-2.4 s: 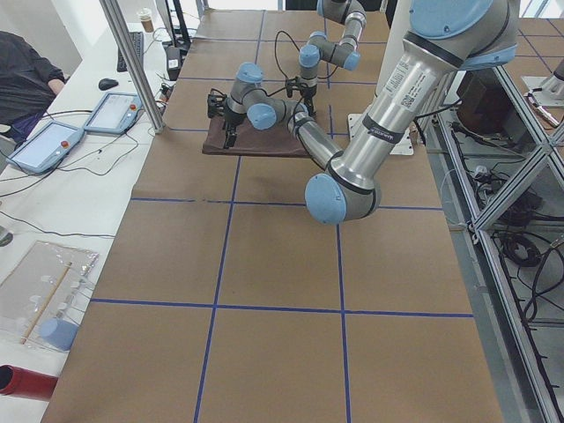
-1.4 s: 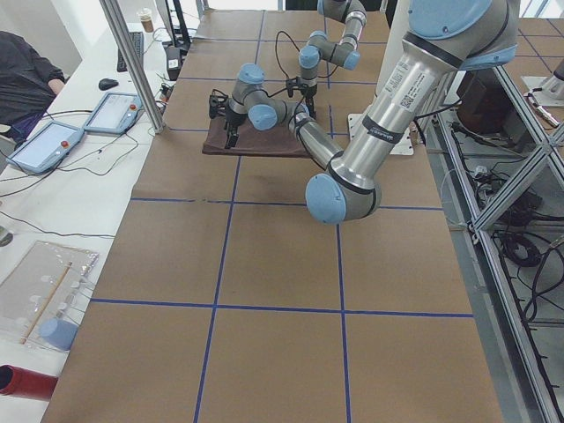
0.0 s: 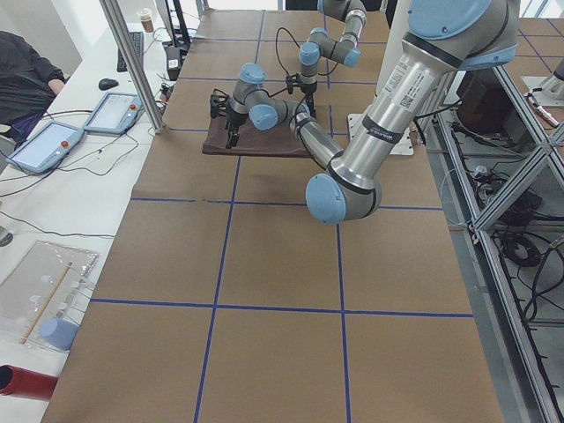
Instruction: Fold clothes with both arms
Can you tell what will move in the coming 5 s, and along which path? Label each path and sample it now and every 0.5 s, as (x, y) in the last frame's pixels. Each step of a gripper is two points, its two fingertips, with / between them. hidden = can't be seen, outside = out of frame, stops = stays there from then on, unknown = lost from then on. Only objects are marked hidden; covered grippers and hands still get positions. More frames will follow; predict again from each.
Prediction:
robot's right gripper: (310, 114)/(307, 100) (311, 116)/(308, 103) (312, 116)/(309, 102) (307, 108)/(305, 94) (305, 103)/(303, 89) (302, 103)/(299, 90) (302, 109)/(299, 96) (304, 113)/(301, 100) (305, 113)/(302, 101) (304, 112)/(301, 99) (301, 106)/(298, 94)

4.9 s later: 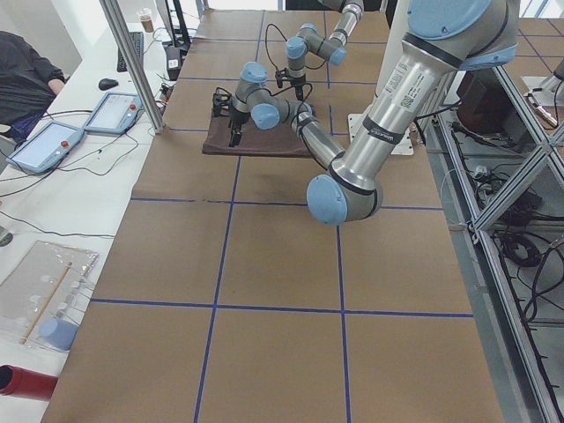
robot's left gripper: (231, 146)/(231, 129) (232, 145)/(231, 127) (233, 144)/(232, 127) (232, 144)/(232, 127) (232, 145)/(232, 127) (232, 145)/(232, 127) (232, 145)/(232, 127) (232, 145)/(232, 128) (232, 145)/(232, 128) (232, 143)/(231, 125) (230, 136)/(231, 117)
robot's right gripper: (301, 107)/(298, 94) (298, 100)/(296, 88) (292, 101)/(288, 90) (285, 109)/(280, 100) (282, 112)/(280, 107) (281, 112)/(280, 110) (280, 109)/(280, 109) (282, 102)/(282, 102) (286, 102)/(285, 97) (274, 106)/(272, 95) (259, 109)/(256, 97)

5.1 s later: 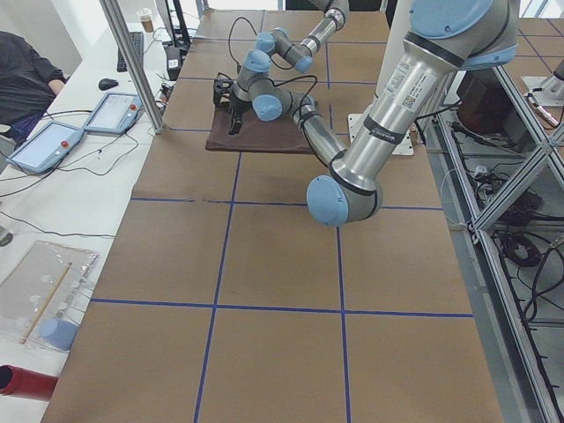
robot's left gripper: (230, 134)/(231, 116) (231, 129)/(232, 110) (231, 128)/(232, 109) (232, 128)/(233, 109) (260, 135)/(255, 116) (300, 142)/(290, 126) (317, 148)/(308, 133) (318, 151)/(309, 137) (317, 154)/(309, 142) (317, 155)/(310, 144) (314, 150)/(312, 147)
robot's right gripper: (257, 108)/(254, 96) (249, 105)/(246, 93) (245, 101)/(241, 89) (241, 95)/(237, 83) (247, 87)/(245, 78) (263, 82)/(264, 76) (273, 87)/(272, 81) stops

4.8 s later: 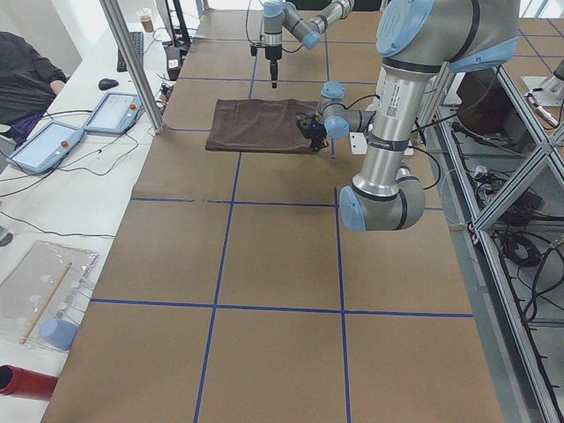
robot's right gripper: (275, 89)/(274, 82) (275, 89)/(275, 82) (283, 97)/(286, 90) (297, 112)/(306, 104) (303, 112)/(313, 103) (307, 113)/(316, 104) (310, 114)/(319, 105) (312, 114)/(318, 108) stops

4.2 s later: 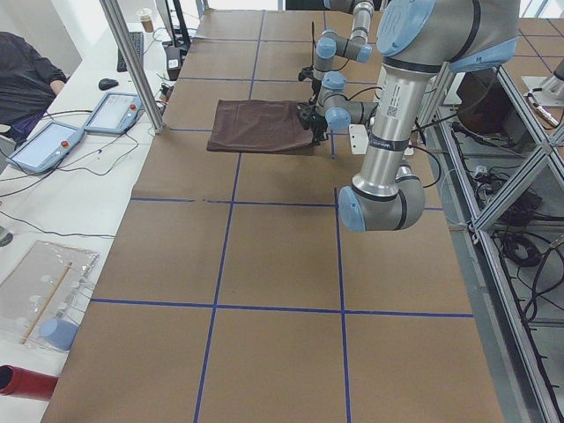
dark brown cloth: (264, 126) (264, 126) (264, 126) (264, 126) (264, 126) (264, 126) (264, 126) (264, 126) (265, 126) (266, 124) (278, 128)
robot's left gripper: (314, 143)/(314, 142) (314, 142)/(314, 142) (314, 143)/(313, 142) (313, 143)/(313, 142) (313, 143)/(313, 142) (313, 143)/(313, 142) (313, 142)/(313, 142) (313, 142)/(313, 142) (313, 141)/(313, 141) (317, 132)/(317, 132) (339, 125)/(339, 125)
robot's right gripper: (314, 113)/(317, 110) (316, 112)/(316, 112) (314, 114)/(319, 109) (313, 116)/(322, 106) (314, 116)/(322, 107) (315, 116)/(321, 109) (315, 116)/(322, 109) (316, 115)/(319, 113) (315, 114)/(316, 113) (316, 110)/(316, 109) (330, 107)/(330, 107)

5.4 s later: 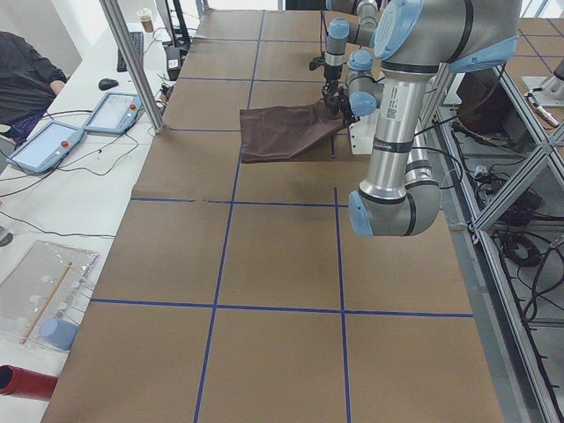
dark brown cloth: (286, 131) (278, 133) (270, 133) (262, 133) (257, 132) stops
robot's left gripper: (344, 124)/(344, 123) (309, 122)/(309, 122) (261, 140)/(261, 139) (230, 158)/(228, 150) (220, 167)/(217, 149) (206, 187)/(209, 166) (188, 249)/(205, 228) (199, 293)/(218, 267) (210, 303)/(226, 276) (223, 305)/(236, 277) (231, 307)/(243, 278)
robot's right gripper: (328, 106)/(328, 106) (294, 102)/(294, 102) (252, 111)/(253, 110) (230, 112)/(234, 110) (217, 98)/(226, 91) (218, 64)/(222, 55) (245, 23)/(244, 16) (267, 14)/(266, 8) (272, 7)/(272, 1) (276, 7)/(277, 1) (279, 10)/(280, 4)

